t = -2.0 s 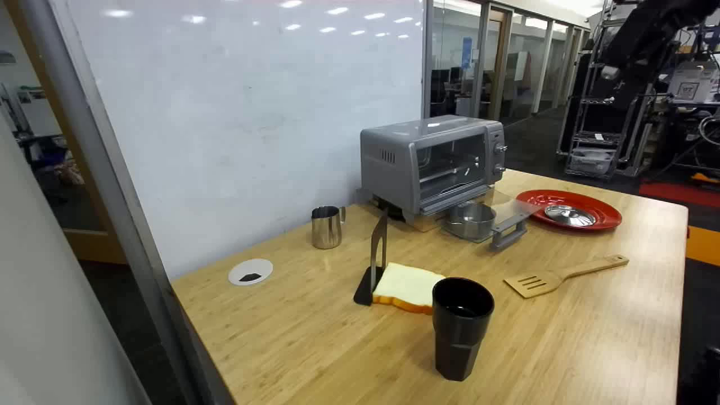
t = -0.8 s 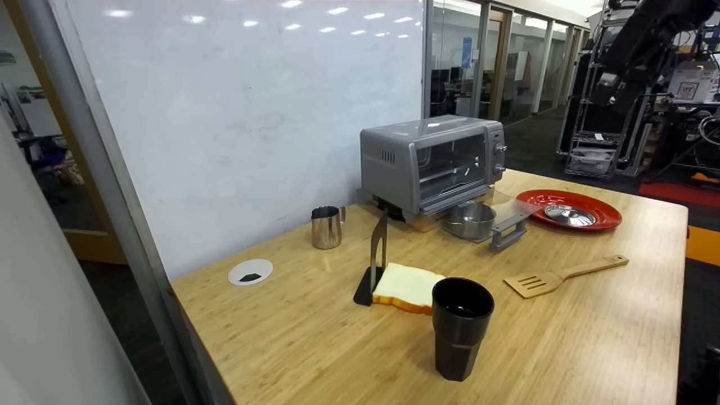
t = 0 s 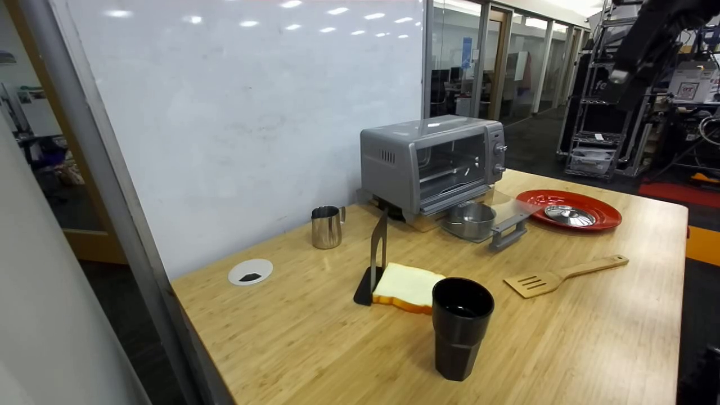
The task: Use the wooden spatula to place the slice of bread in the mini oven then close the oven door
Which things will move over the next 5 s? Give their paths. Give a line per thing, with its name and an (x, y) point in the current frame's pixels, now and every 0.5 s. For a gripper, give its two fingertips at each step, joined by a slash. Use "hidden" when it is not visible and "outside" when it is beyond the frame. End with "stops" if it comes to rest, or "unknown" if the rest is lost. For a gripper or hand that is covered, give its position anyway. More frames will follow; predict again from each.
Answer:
gripper: (622, 110)/(607, 102) (622, 110)/(607, 102) (627, 118)/(614, 112) (619, 158)/(621, 161) (614, 176)/(630, 190) (610, 176)/(628, 191) (620, 192)/(658, 206) (620, 209)/(663, 228) (615, 226)/(658, 248) (606, 231)/(646, 255) (601, 240)/(641, 265)

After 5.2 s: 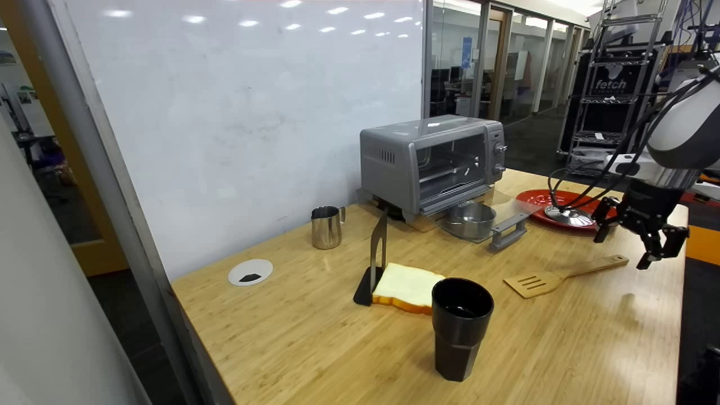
wooden slotted spatula: (557, 277) (557, 277) (557, 277) (557, 277) (557, 277) (550, 274) (538, 265) (533, 264) (532, 271) (517, 272) (512, 273)
gripper: (600, 243)/(640, 267) (597, 243)/(637, 267) (597, 248)/(636, 271) (597, 251)/(633, 273) (603, 259)/(621, 269) (605, 260)/(616, 267) (590, 248)/(601, 254) (597, 247)/(609, 254) (599, 250)/(610, 257) (587, 254)/(596, 261) (578, 257)/(587, 264)

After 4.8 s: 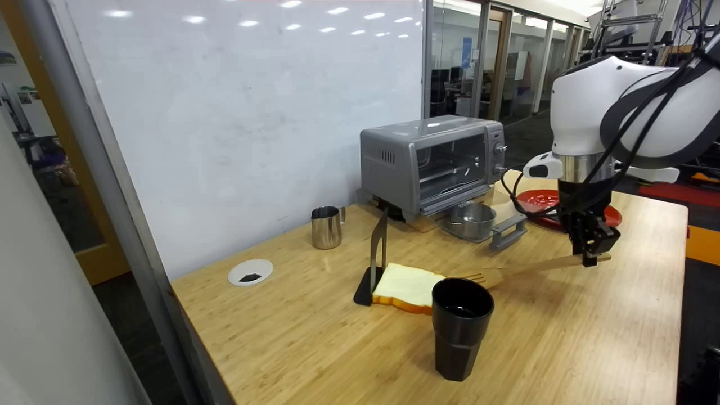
wooden slotted spatula: (510, 273) (516, 274) (543, 285) (537, 292) (520, 291) (502, 287) (494, 286) (485, 285) (479, 285) (469, 285) (461, 286)
gripper: (580, 256)/(589, 263) (585, 258)/(594, 266) (614, 269)/(625, 277) (610, 280)/(622, 289) (596, 279)/(605, 287) (583, 275)/(590, 283) (576, 275)/(583, 283) (568, 275)/(575, 283) (563, 273)/(569, 281) (549, 273)/(554, 281) (538, 275)/(543, 283)

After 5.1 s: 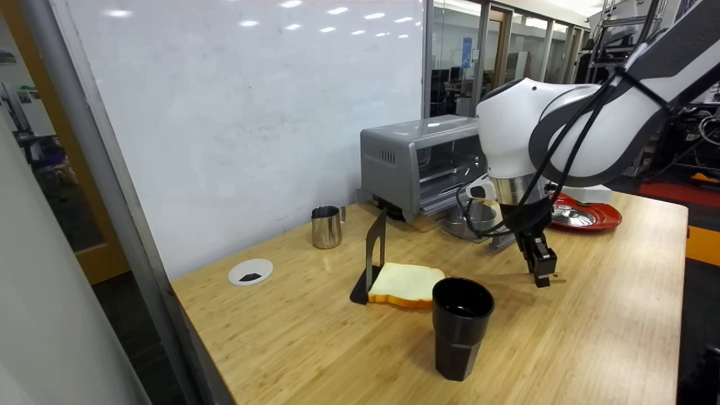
wooden slotted spatula: (460, 286) (456, 288) (450, 288) (446, 289) (443, 287) (447, 284) (465, 277) (488, 246) (511, 216) (532, 187) (534, 178)
slice of bread: (405, 286) (406, 287) (405, 287) (405, 286) (406, 283) (412, 280) (429, 271) (449, 237) (469, 204) (488, 171) (492, 161)
gripper: (537, 276)/(542, 284) (532, 280)/(538, 289) (525, 281)/(531, 289) (518, 281)/(523, 290) (512, 283)/(517, 292) (514, 283)/(519, 292) (534, 277)/(540, 285) (554, 247)/(562, 255) (584, 218)/(592, 225) (598, 205)/(603, 211) (599, 195)/(601, 200)

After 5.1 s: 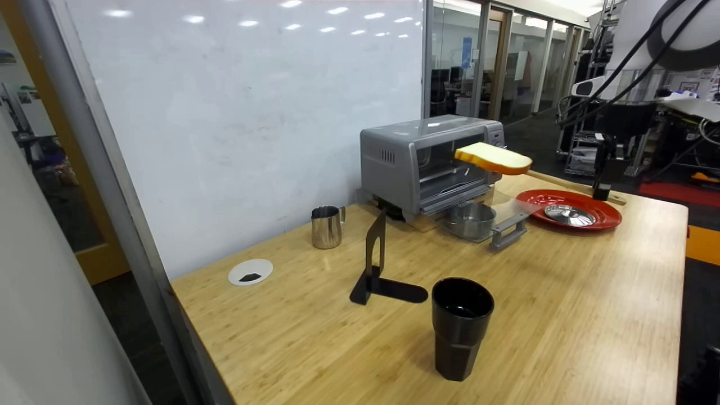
wooden slotted spatula: (534, 175) (531, 179) (526, 179) (517, 177) (504, 176) (496, 177) (493, 181) (488, 183) (480, 185) stops
slice of bread: (493, 159) (492, 164) (489, 165) (480, 166) (469, 167) (462, 170) (459, 174) (454, 178) (447, 181) stops
gripper: (597, 194)/(599, 199) (593, 196)/(594, 200) (587, 194)/(587, 198) (577, 191)/(576, 195) (562, 188)/(561, 191) (552, 186)/(549, 189) (548, 187)/(546, 189) (541, 189)/(539, 192) (532, 189)/(529, 192) (526, 185)/(523, 188) (527, 186)/(524, 188)

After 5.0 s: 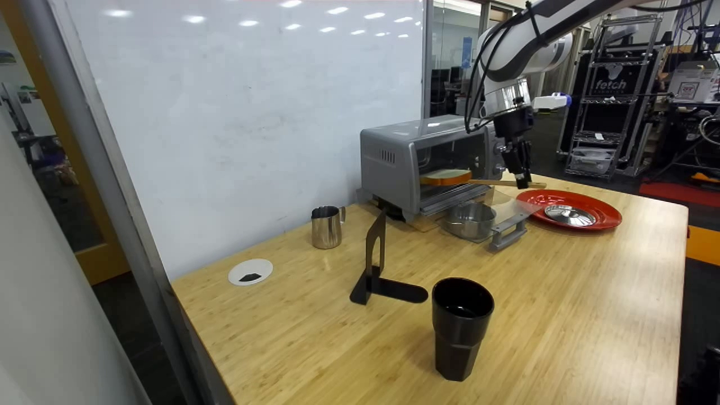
wooden slotted spatula: (476, 182) (480, 185) (478, 185) (474, 181) (474, 182) (475, 183) (474, 181) (474, 178) (476, 172) (480, 164) (484, 156)
slice of bread: (444, 177) (448, 181) (446, 181) (442, 178) (443, 180) (443, 181) (443, 180) (441, 177) (437, 175) (432, 173) (427, 170)
gripper: (527, 186)/(524, 188) (534, 188)/(531, 191) (530, 186)/(527, 188) (525, 182)/(522, 184) (528, 182)/(524, 184) (526, 181)/(522, 182) (524, 178)/(521, 179) (523, 172)/(519, 173) (524, 168)/(520, 170) (535, 154)/(532, 154) (541, 142)/(539, 142)

